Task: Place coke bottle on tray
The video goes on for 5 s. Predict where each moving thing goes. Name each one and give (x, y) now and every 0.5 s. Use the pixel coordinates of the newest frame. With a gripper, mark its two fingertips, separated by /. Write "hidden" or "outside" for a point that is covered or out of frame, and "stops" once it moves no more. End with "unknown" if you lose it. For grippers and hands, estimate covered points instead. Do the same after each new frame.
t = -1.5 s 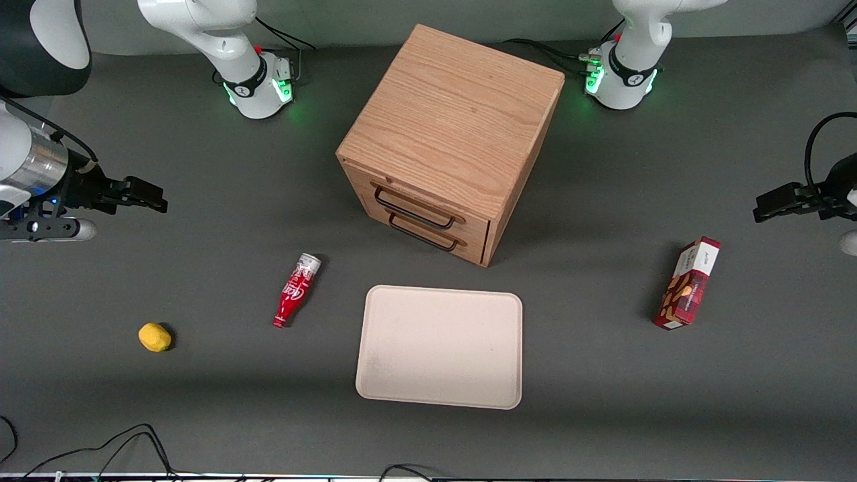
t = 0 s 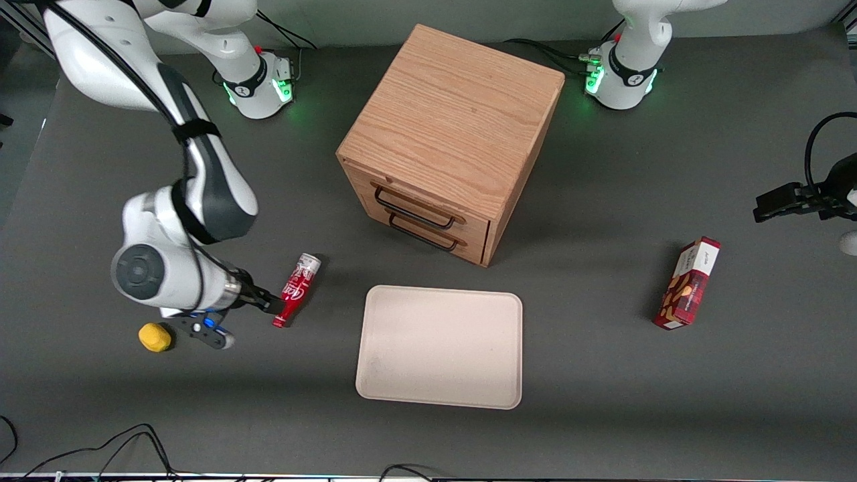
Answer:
red coke bottle: (297, 289) (297, 289) (297, 289) (297, 289) (297, 289) (297, 289) (296, 289) (279, 286) (218, 251) (248, 274) (306, 314)
gripper: (247, 284)/(281, 302) (273, 285)/(302, 305) (278, 279)/(306, 299) (281, 277)/(309, 296) (282, 277)/(309, 295) (284, 279)/(308, 296) (289, 282)/(305, 293) (276, 280)/(293, 292) (209, 244)/(232, 256) (158, 225)/(186, 235) (289, 304)/(315, 309)

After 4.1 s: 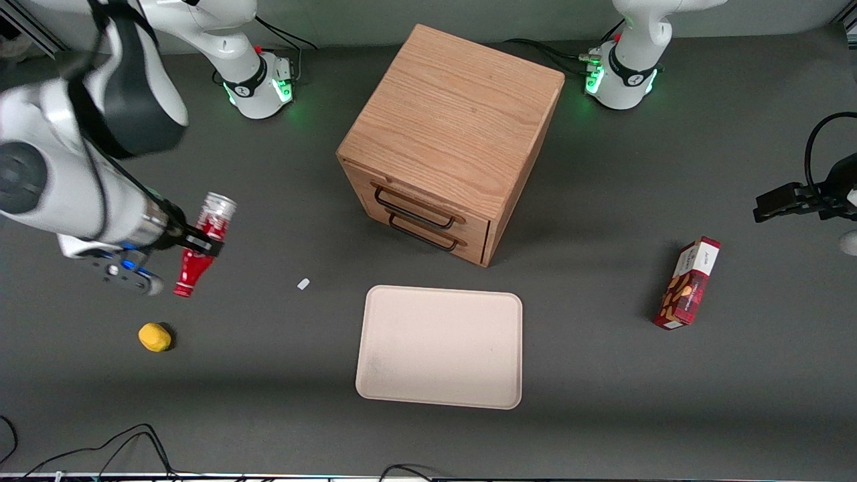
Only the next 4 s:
red coke bottle: (204, 242) (261, 283) (318, 323) (360, 339) (377, 340) stops
gripper: (192, 234)/(217, 245) (172, 237)/(200, 247) (308, 318)/(333, 322) (358, 330)/(380, 333) (367, 333)/(389, 336) (357, 337)/(390, 341) (354, 337)/(391, 342) (347, 335)/(384, 340) (284, 308)/(326, 311)

